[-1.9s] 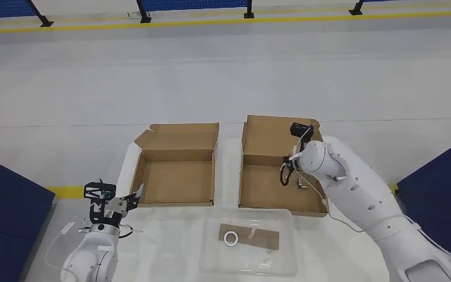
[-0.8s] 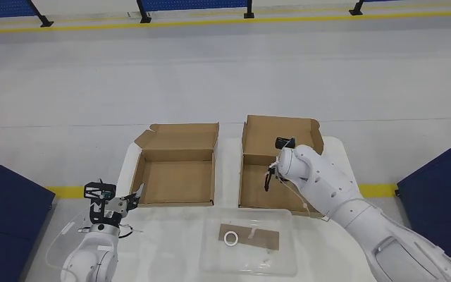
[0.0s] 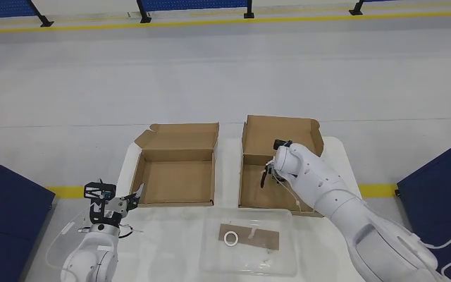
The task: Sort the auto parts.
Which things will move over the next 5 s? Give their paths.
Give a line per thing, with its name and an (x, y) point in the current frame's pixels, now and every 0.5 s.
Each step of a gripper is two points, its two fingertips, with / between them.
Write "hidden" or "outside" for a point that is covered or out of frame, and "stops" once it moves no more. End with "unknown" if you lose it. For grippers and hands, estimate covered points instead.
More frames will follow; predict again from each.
robot's left gripper: (103, 179)/(147, 184) (103, 179)/(147, 184) (103, 179)/(147, 184) (103, 179)/(147, 184) (103, 179)/(147, 184) (103, 179)/(147, 184) (103, 179)/(147, 184) (121, 181)/(163, 196) (138, 179)/(175, 205) (166, 187)/(193, 227) (198, 205)/(214, 254)
robot's right gripper: (275, 177)/(276, 177) (270, 174)/(280, 177) (263, 167)/(285, 173) (266, 171)/(294, 179) (299, 195)/(308, 196) (317, 214)/(313, 208) stops

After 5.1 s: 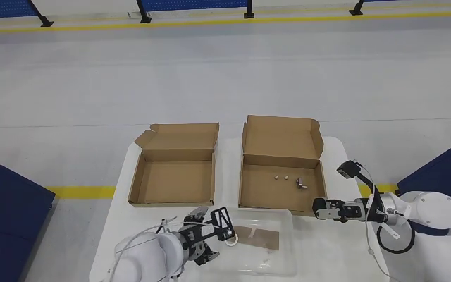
robot's left gripper: (203, 208)/(219, 258) (211, 212)/(225, 263) (221, 212)/(232, 262) (228, 216)/(233, 265) (230, 213)/(235, 260) (228, 214)/(232, 259) (228, 217)/(232, 252) (231, 225)/(233, 243) (230, 228)/(231, 240) stops

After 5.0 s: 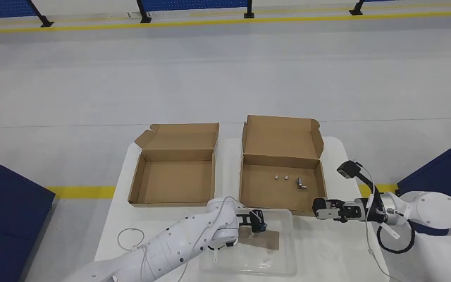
white ring: (231, 238) (232, 238) (238, 238) (246, 236) (255, 232) (259, 224) (259, 220) (245, 210) (221, 201) (196, 193) (171, 184)
robot's left gripper: (230, 230)/(231, 239) (231, 233)/(232, 234) (237, 232)/(237, 233) (244, 232)/(244, 233) (256, 225)/(256, 226) (264, 215)/(264, 217) (263, 208)/(263, 210) (255, 199)/(255, 201) (213, 182)/(213, 184) (211, 181)/(211, 184) (181, 168)/(180, 170)

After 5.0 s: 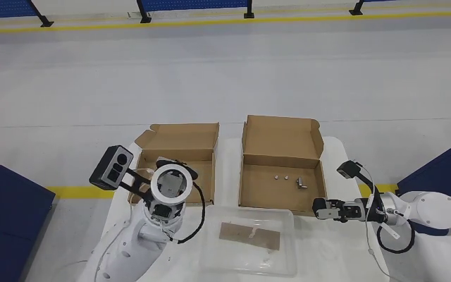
white ring: (171, 184) (186, 184) (192, 185) (172, 192) (187, 197) (199, 190) (211, 182) (208, 177) (207, 174) (209, 173) (208, 168)
robot's left gripper: (181, 168)/(180, 170) (172, 168)/(171, 171) (209, 169)/(209, 172) (175, 171)/(174, 174) (193, 179)/(193, 183) (184, 177)/(183, 180) (214, 172)/(214, 175) (208, 166)/(209, 167) (212, 165)/(212, 167) (208, 163)/(209, 165) (206, 158)/(207, 159)

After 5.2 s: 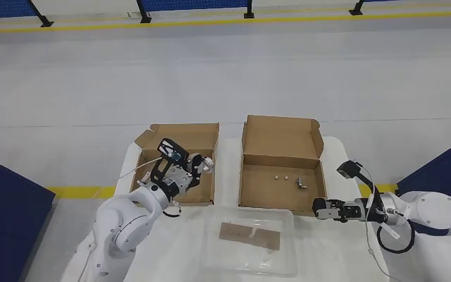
white ring: (208, 165) (209, 164) (199, 162) (189, 159) (180, 160) (175, 163) hidden hidden hidden hidden (181, 181)
robot's left gripper: (205, 158)/(206, 159) (205, 157)/(206, 158) (193, 153)/(195, 154) (183, 155)/(184, 156) (179, 156)/(181, 157) (171, 163)/(172, 163) (170, 167)/(171, 167) (173, 172)/(174, 173) (174, 173)/(175, 174) (174, 177)/(175, 177) (178, 180)/(179, 180)

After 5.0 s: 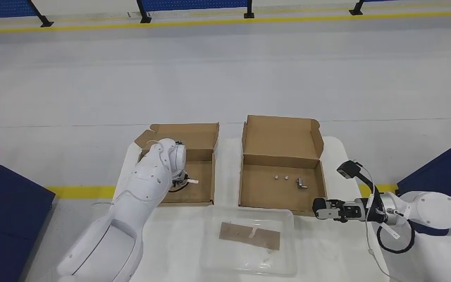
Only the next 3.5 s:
robot's left gripper: (178, 180)/(179, 180) (178, 181)/(179, 181) (172, 180)/(185, 180) (164, 169)/(196, 169) (172, 166)/(201, 168) (184, 166)/(207, 163) (200, 174)/(210, 168) (203, 178)/(210, 174)

